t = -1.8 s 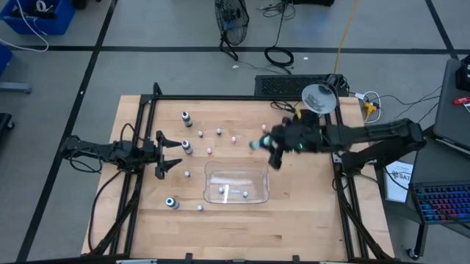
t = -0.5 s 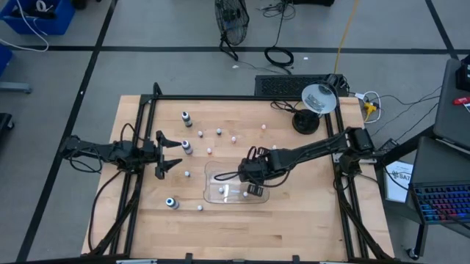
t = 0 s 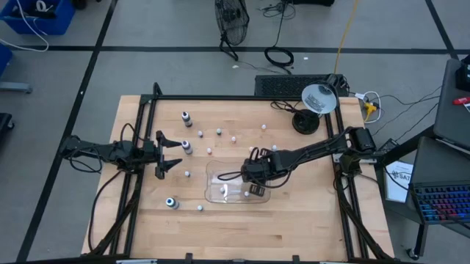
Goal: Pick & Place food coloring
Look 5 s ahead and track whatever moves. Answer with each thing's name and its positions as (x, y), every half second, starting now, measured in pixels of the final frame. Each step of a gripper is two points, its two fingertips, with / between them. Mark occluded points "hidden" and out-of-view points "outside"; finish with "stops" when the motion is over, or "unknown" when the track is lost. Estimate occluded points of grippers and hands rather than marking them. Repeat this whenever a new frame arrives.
robot's right gripper: (253, 176)/(255, 170) (251, 174)/(255, 163) (275, 146)/(280, 139) (275, 145)/(279, 139) (272, 148)/(277, 141) (271, 148)/(275, 142) stops

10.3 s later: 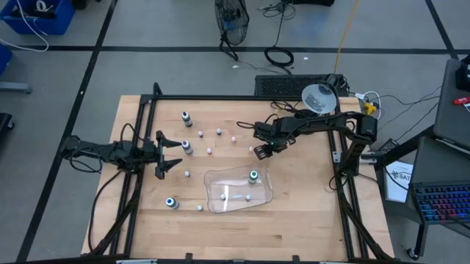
small bluish white cap: hidden hidden hidden hidden hidden (238, 159) hidden hidden hidden hidden (236, 192)
robot's right gripper: (267, 153)/(273, 150) (264, 151)/(270, 148) (265, 150)/(269, 148) (263, 147)/(264, 145) (259, 136)/(260, 135) (241, 158)/(242, 156) (237, 182)/(237, 179) (238, 188)/(238, 186) (236, 192)/(237, 186) (236, 189)/(237, 183) (233, 163)/(234, 157)

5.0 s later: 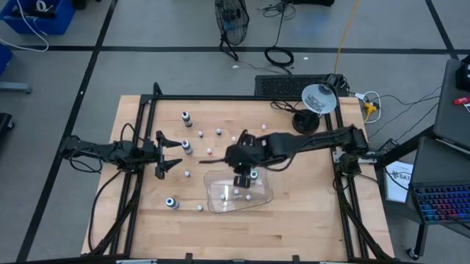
robot's right gripper: (233, 165)/(234, 159) (256, 129)/(259, 122) (266, 128)/(270, 119) (261, 133)/(264, 124) (261, 136)/(264, 127) (260, 134)/(262, 126) (261, 132)/(263, 127) (262, 129)/(262, 129) (259, 129)/(259, 129) (262, 123)/(263, 120) (264, 129)/(267, 119)

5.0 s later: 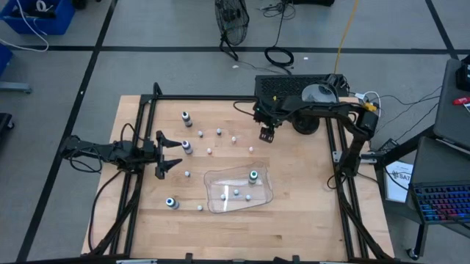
robot's right gripper: (264, 129)/(267, 119) (262, 127)/(266, 117) (262, 126)/(265, 117) (261, 128)/(264, 120) (262, 129)/(265, 120) (262, 125)/(263, 123) (256, 123)/(257, 121) (240, 152)/(240, 150) (219, 168)/(219, 166) (229, 183)/(229, 180) (232, 187)/(232, 185)

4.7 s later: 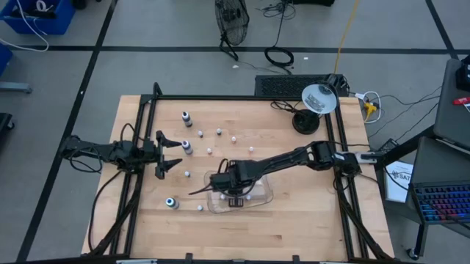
robot's right gripper: (233, 186)/(233, 184) (232, 189)/(233, 182) (231, 178)/(232, 169) (246, 143)/(249, 135) (250, 149)/(253, 142) (248, 150)/(251, 144) (248, 151)/(250, 146) (253, 144)/(254, 139) (261, 145)/(263, 141) (257, 148)/(259, 143) (248, 150)/(250, 145)

